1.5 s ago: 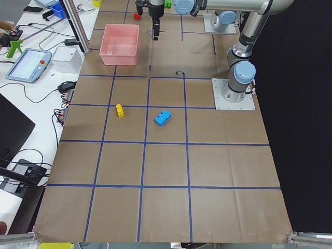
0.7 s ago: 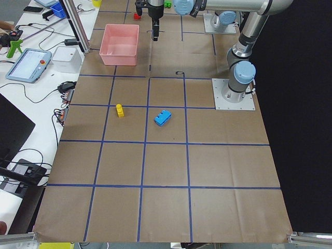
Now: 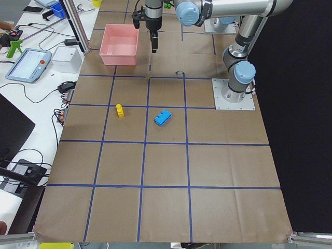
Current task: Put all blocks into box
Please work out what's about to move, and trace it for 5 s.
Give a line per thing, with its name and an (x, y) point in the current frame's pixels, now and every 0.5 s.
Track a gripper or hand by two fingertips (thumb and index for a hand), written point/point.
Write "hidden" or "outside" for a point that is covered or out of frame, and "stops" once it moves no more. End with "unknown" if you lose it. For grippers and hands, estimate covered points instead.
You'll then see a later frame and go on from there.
human hand: (11, 29)/(15, 28) (7, 31)/(11, 30) (3, 32)/(7, 32) (2, 32)/(5, 32) (2, 32)/(4, 31) (2, 33)/(4, 32) (2, 34)/(4, 33) (2, 34)/(4, 33) (2, 33)/(4, 32) (1, 33)/(3, 32) outside
robot's left gripper: (154, 56)/(152, 44) (161, 83)/(152, 71) (172, 96)/(158, 87) (175, 101)/(160, 94) (174, 111)/(160, 104) (169, 119)/(157, 112) (167, 123)/(155, 117) (166, 123)/(154, 116) (166, 123)/(154, 116) (164, 122)/(155, 117) (162, 120)/(154, 115)
robot's right gripper: outside outside outside outside outside (166, 4)/outside (167, 6)/(167, 1) (167, 7)/(168, 2) (169, 7)/(169, 3) (169, 4)/outside outside

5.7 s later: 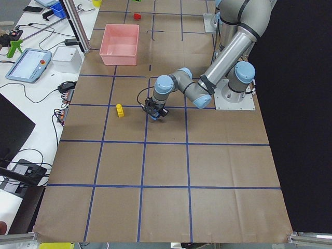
blue block: (157, 113) (147, 95) (137, 77) (130, 62) (125, 47) (120, 32) (121, 41) (121, 49) (121, 54) stops
robot's left gripper: (158, 115)/(150, 110) (148, 102)/(140, 96) (136, 82)/(130, 74) (128, 63)/(125, 55) (120, 44)/(119, 37) (118, 36)/(119, 29) (117, 45)/(118, 39) (116, 45)/(117, 38) (115, 35)/(117, 26) (112, 39)/(114, 29) (109, 65)/(114, 54)
robot's right gripper: (134, 6)/(133, 4) (121, 26)/(120, 26) (120, 28)/(118, 27) (122, 16)/(121, 13) outside (137, 7)/(136, 1) (136, 20)/(135, 13) (138, 21)/(137, 16) (138, 19)/(138, 17) (137, 6)/(137, 3) (130, 4)/(131, 3)

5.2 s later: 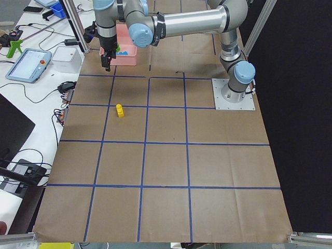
yellow block: (120, 110) (120, 110) (120, 110) (120, 110) (120, 110) (120, 110) (120, 111) (120, 111) (118, 103) (112, 79) (113, 51)
robot's left gripper: (108, 74)/(114, 62) (102, 87)/(117, 79) (103, 95)/(118, 90) (107, 103)/(121, 99) (111, 109)/(125, 104) (116, 112)/(129, 108) (120, 116)/(127, 114) (120, 117)/(126, 115) (113, 110)/(119, 109) (110, 84)/(115, 81) (114, 53)/(117, 49)
robot's right gripper: (126, 13)/(127, 12) (118, 35)/(119, 34) (119, 37)/(121, 34) (118, 32)/(120, 29) (132, 11)/(133, 8) outside outside (170, 4)/outside (169, 2)/outside stops

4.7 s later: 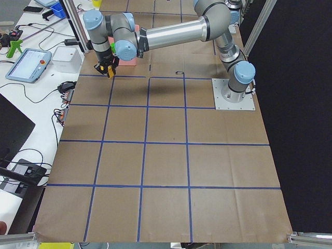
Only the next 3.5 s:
yellow block: (110, 71) (113, 46) (113, 40) (111, 50) (110, 54) stops
robot's left gripper: (110, 74)/(114, 70) (118, 45)/(120, 41) (120, 42)/(121, 38) (113, 42)/(116, 35) (114, 41)/(118, 31) (129, 45)/(132, 34) (147, 41)/(150, 30) (152, 37)/(155, 27)

